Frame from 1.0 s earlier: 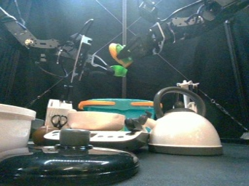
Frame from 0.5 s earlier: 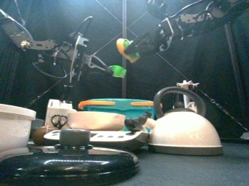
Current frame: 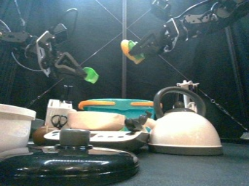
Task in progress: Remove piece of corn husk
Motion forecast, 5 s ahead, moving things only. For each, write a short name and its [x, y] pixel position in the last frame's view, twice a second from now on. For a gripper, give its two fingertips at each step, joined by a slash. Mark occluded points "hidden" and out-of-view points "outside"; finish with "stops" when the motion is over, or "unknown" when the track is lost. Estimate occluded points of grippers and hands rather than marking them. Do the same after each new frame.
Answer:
toy corn cob: [132, 52] [131, 54] [131, 56] [130, 57] [125, 60] [118, 66] [110, 71] [112, 74] [113, 77] stops
green corn husk piece: [91, 75] [72, 84] [47, 104] [40, 129] [36, 142] [36, 144] [36, 146] stops
green corn husk piece: [137, 49] [136, 50] [135, 52] [135, 53] [131, 57] [123, 62] [116, 67] [117, 70] [119, 73] stops
left gripper: [88, 74]/[86, 77] [69, 83]/[67, 86] [47, 101]/[44, 103] [46, 105]/[41, 104] [58, 96]/[53, 98] [81, 78]/[77, 86] [103, 61]/[100, 74] [104, 61]/[100, 75] [106, 62]/[101, 78] [114, 66]/[106, 86] [118, 70]/[109, 90]
right gripper: [129, 53]/[132, 50] [129, 55]/[131, 52] [128, 57]/[131, 54] [128, 58]/[131, 55] [123, 63]/[127, 59] [116, 69]/[122, 66] [109, 75]/[116, 72] [112, 79]/[119, 75] [115, 82]/[122, 77] [114, 81]/[121, 76] [114, 83]/[121, 77]

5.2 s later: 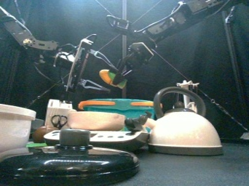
toy corn cob: [112, 79] [112, 80] [113, 79] [115, 78] [116, 77] [117, 73] stops
green corn husk piece: [118, 75] [119, 76] [120, 74] [121, 72] [121, 71] [123, 68] [123, 68] [124, 69] [124, 70] [125, 69] [128, 68]
left gripper: [118, 71]/[110, 91] [118, 73]/[111, 86] [119, 72]/[111, 84] [119, 70]/[111, 83] [119, 70]/[111, 82] [121, 65]/[113, 78] stops
right gripper: [114, 84]/[121, 78] [114, 85]/[122, 80] [117, 81]/[123, 78] [125, 72]/[126, 68] [132, 61]/[131, 55] [124, 62]/[123, 58] [124, 65]/[123, 61] [124, 67]/[123, 63] [125, 70]/[123, 66] [126, 69]/[125, 66] [130, 67]/[128, 64]

